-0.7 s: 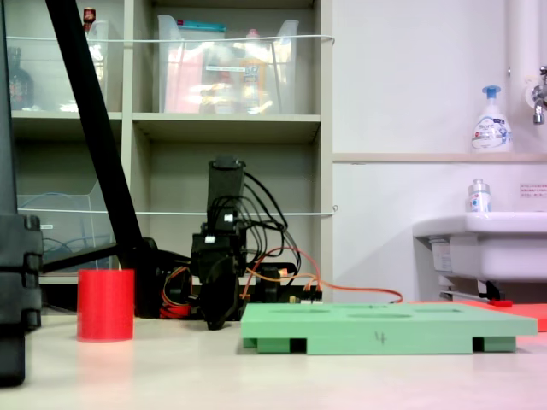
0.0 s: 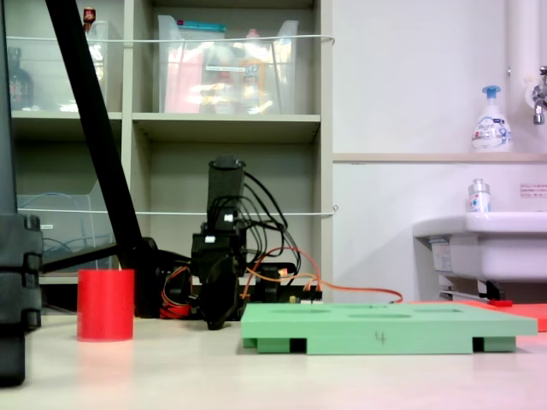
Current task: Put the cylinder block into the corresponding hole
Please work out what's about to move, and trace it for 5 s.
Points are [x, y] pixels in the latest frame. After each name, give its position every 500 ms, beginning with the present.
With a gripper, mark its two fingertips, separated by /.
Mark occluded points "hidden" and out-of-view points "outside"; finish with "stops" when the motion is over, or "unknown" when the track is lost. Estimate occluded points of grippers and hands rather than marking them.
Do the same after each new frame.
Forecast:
red cylinder block: [105, 305] [105, 305] [105, 305] [105, 305] [105, 305] [105, 305] [105, 305] [105, 305] [111, 285] [118, 259] [146, 227]
black robot gripper: [211, 328]/[216, 328] [185, 286]/[189, 286] [158, 244]/[162, 244] [139, 220]/[142, 221] [128, 234]/[144, 237] [108, 255]/[161, 262] [93, 276]/[150, 282] [81, 287]/[130, 292] [81, 274]/[131, 276] [85, 256]/[137, 256] [109, 230]/[166, 228]

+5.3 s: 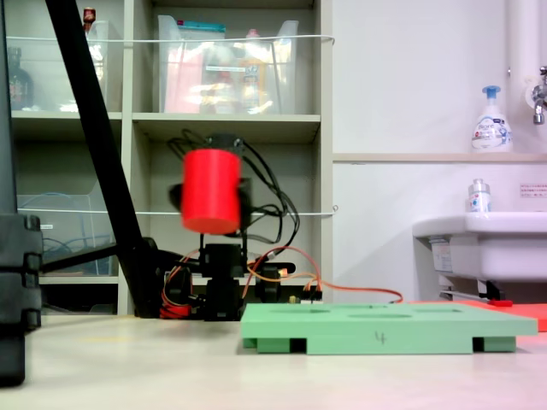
red cylinder block: [210, 191] [327, 214] [371, 257] [376, 277] [383, 284] [387, 285] [379, 307] stops
black robot gripper: [173, 195]/[239, 194] [297, 217]/[363, 219] [342, 258]/[407, 261] [347, 277]/[413, 281] [353, 287]/[420, 290] [356, 289]/[424, 292] [347, 294]/[416, 294] [376, 259]/[399, 258] [262, 131]/[270, 132] [210, 296]/[216, 296] [205, 328]/[211, 328]

